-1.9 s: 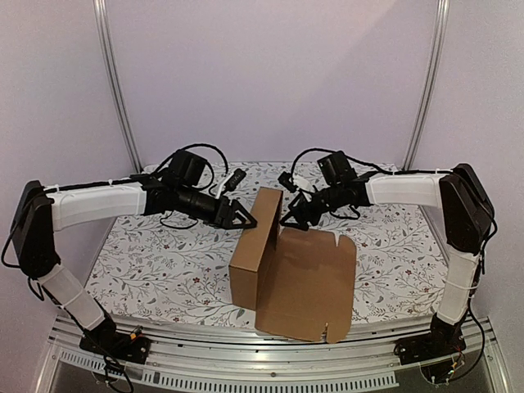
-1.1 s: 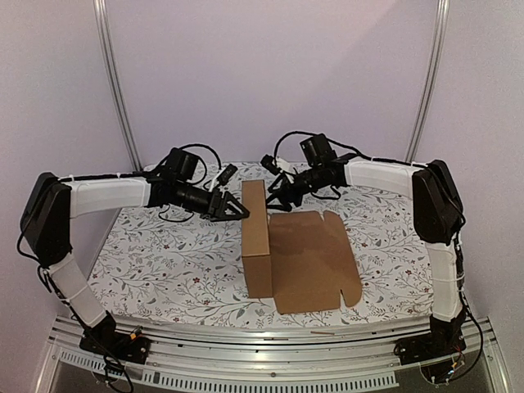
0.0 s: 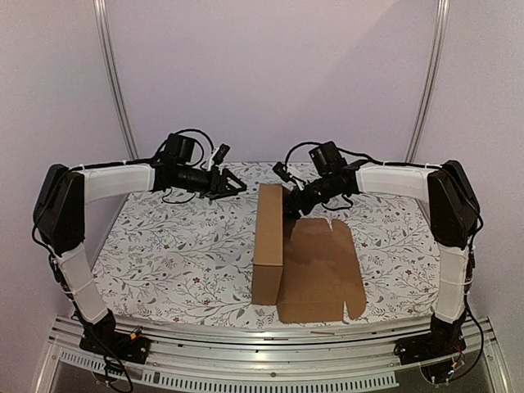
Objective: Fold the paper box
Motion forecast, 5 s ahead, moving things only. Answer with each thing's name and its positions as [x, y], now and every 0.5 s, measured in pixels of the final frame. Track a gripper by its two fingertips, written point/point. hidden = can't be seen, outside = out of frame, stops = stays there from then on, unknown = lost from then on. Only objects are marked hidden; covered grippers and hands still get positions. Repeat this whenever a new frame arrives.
brown cardboard box: [304, 259] [302, 262] [303, 260] [304, 263] [302, 267] [296, 274] [292, 279] [289, 282] [296, 279] [310, 269] [293, 265]
robot's left gripper: [238, 192]/[246, 188] [258, 195]/[269, 194] [259, 203]/[270, 203] [267, 202]/[275, 202] [267, 201]/[274, 201] [267, 203]/[274, 201] [268, 207]/[274, 206] [264, 212]/[270, 210] [266, 212]/[271, 208] [264, 211]/[268, 205] [247, 206]/[251, 200]
robot's right gripper: [274, 214]/[283, 205] [297, 216]/[307, 207] [330, 184]/[336, 175] [308, 193]/[315, 185] [297, 208]/[300, 196] [298, 223]/[298, 208] [295, 229]/[295, 215] [287, 231]/[291, 217] [275, 227]/[278, 216] [271, 217]/[273, 213] [268, 210]/[269, 209]

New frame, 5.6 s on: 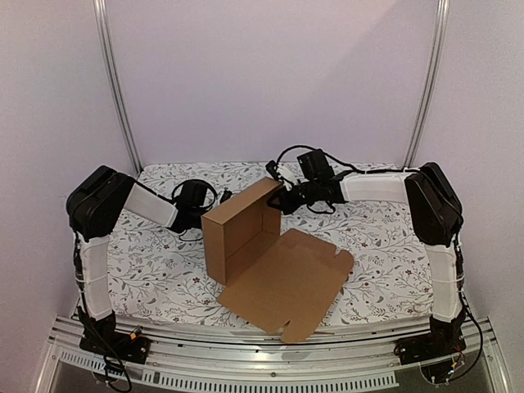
brown cardboard box: [273, 260] [278, 254] [286, 254] [289, 265] [290, 272] [290, 272] [289, 271] [293, 256] [322, 173] [297, 158] [275, 195]
robot's left gripper: [244, 230]/[252, 223] [251, 227]/[260, 221] [252, 228]/[260, 222] [221, 218]/[230, 211] [203, 189]/[217, 188] [215, 208]/[229, 211] [192, 203]/[208, 208] [186, 212]/[202, 218] [171, 206]/[187, 213] [157, 202]/[175, 209] [141, 201]/[160, 208]
robot's right gripper: [271, 203]/[271, 202] [274, 202]/[274, 202] [275, 207]/[281, 205] [278, 215]/[289, 211] [308, 238]/[324, 225] [292, 207]/[301, 214] [263, 208]/[267, 217] [257, 212]/[257, 212] [289, 162]/[289, 162] [285, 234]/[285, 234] [282, 255]/[281, 253]

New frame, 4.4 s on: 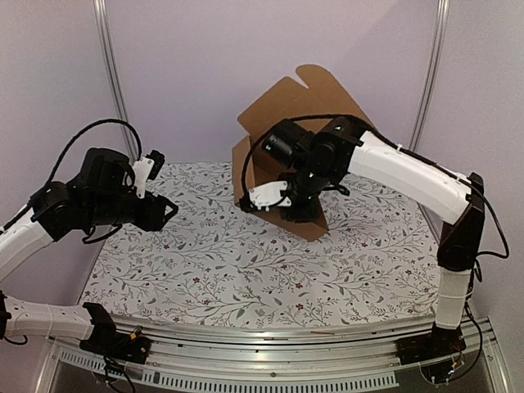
brown cardboard box: [300, 152] [278, 190] [267, 210] [267, 210] [271, 210] [291, 212] [304, 230] [306, 231] [303, 222] [301, 214] [306, 208]
robot's left gripper: [160, 202]/[177, 210] [141, 201]/[161, 207] [152, 209]/[171, 216] [183, 200]/[205, 207] [211, 187]/[222, 193] [241, 196]/[242, 196] [250, 208]/[250, 209] [250, 208]/[250, 209] [245, 200]/[246, 200] [246, 189]/[247, 190] [257, 173]/[260, 173]
robot's right gripper: [285, 214]/[285, 214] [282, 251]/[281, 250] [284, 267]/[277, 251] [351, 167]/[357, 146] [322, 171]/[323, 140] [340, 175]/[337, 141] [328, 176]/[321, 138] [308, 177]/[305, 160] [307, 167]/[307, 166] [302, 162]/[302, 162] [307, 157]/[307, 157]

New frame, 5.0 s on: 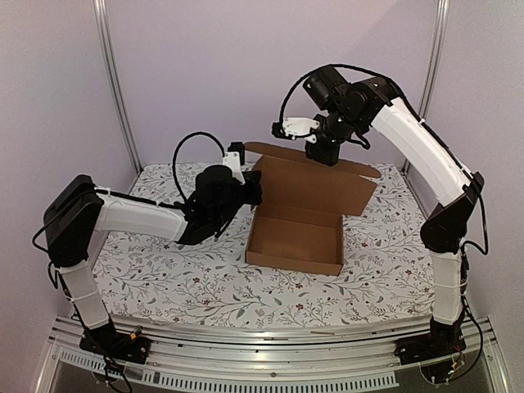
brown cardboard box: [306, 207] [306, 212] [309, 220] [293, 213] [287, 216] [286, 221] [286, 227] [284, 228] [287, 231] stops
robot's left gripper: [257, 173]/[260, 173] [253, 182]/[267, 181] [163, 178]/[183, 186] [218, 202]/[231, 219] [201, 176]/[214, 197] [227, 192]/[234, 216] [226, 211]/[230, 237] [236, 210]/[241, 234] [231, 207]/[235, 211] [242, 205]/[243, 206] [241, 188]/[263, 202]
robot's right gripper: [308, 157]/[308, 157] [308, 159]/[308, 159] [321, 169]/[321, 169] [317, 157]/[317, 157] [314, 159]/[314, 158] [312, 161]/[312, 161] [311, 167]/[310, 167] [310, 168]/[310, 168] [305, 172]/[305, 172] [301, 178]/[301, 178] [298, 177]/[298, 176]

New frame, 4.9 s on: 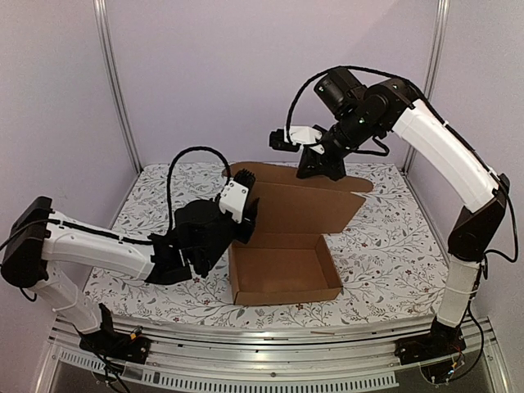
brown cardboard box: [290, 230] [288, 233] [286, 236] [285, 238] [284, 242] [283, 245] [289, 244] [296, 243] [302, 240] [306, 236] [303, 229]
robot's left gripper: [242, 192]/[258, 200] [144, 167]/[166, 189] [193, 207]/[204, 226] [205, 207]/[212, 223] [208, 197]/[216, 214] [225, 207]/[228, 227] [235, 214]/[237, 232] [250, 215]/[252, 230] [257, 213]/[260, 228] [255, 211]/[259, 230] [245, 203]/[252, 225]

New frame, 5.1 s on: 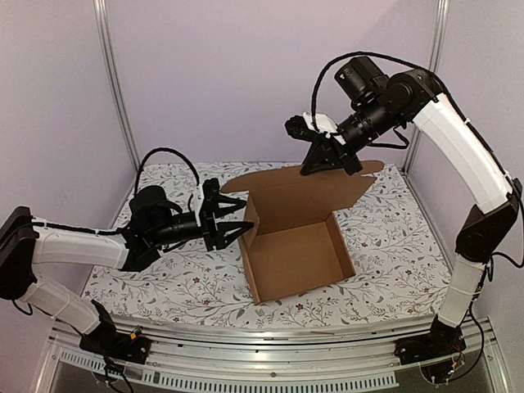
brown cardboard box: [301, 227] [312, 220] [319, 216] [322, 219] [317, 219] [311, 219] [305, 217] [305, 215] [313, 205] [303, 201] [283, 201]
robot's left gripper: [245, 203]/[252, 223] [261, 204]/[263, 214] [260, 196]/[266, 217] [274, 208]/[276, 217] [271, 212]/[271, 213] [257, 211]/[258, 212] [245, 205]/[245, 206] [246, 202]/[246, 203] [261, 195]/[261, 196] [249, 187]/[250, 187] [221, 200]/[221, 201]
robot's right gripper: [301, 173]/[301, 173] [306, 167]/[306, 167] [307, 162]/[307, 162] [311, 160]/[310, 160] [321, 147]/[317, 137] [411, 147]/[414, 138] [394, 179]/[388, 161] [366, 190]/[363, 181] [358, 170]/[360, 169] [376, 157]/[384, 153] [377, 164]/[381, 158]

